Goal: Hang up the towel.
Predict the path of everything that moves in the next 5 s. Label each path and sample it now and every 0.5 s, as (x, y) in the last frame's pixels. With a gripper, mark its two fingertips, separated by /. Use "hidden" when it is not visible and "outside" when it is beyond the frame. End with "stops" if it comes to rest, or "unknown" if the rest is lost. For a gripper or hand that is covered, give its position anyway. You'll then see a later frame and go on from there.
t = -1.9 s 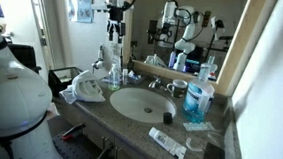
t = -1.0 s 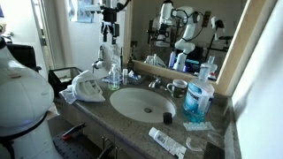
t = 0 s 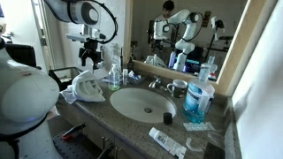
white towel: (84, 89) (84, 89) (84, 91) (85, 90) (85, 88) (96, 84) (126, 64) (156, 32) (179, 16) (200, 3) (218, 2)
gripper: (95, 69)/(84, 66) (91, 78)/(79, 74) (87, 84)/(80, 81) (84, 84)/(83, 83) (86, 81)/(85, 80) (101, 66)/(100, 65) (127, 41)/(126, 41) outside outside outside outside

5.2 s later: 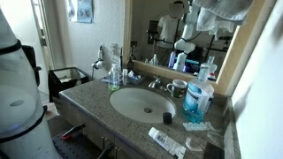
white towel: (225, 2) (250, 1) (252, 0) hidden hidden (272, 2) (271, 3) (269, 3) (268, 4) (266, 6) (265, 9)

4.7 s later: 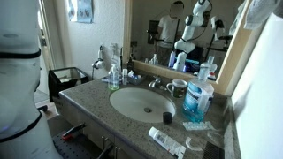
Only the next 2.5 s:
white towel: (265, 7) (264, 10) (263, 15) (261, 20) (258, 31) (256, 40)

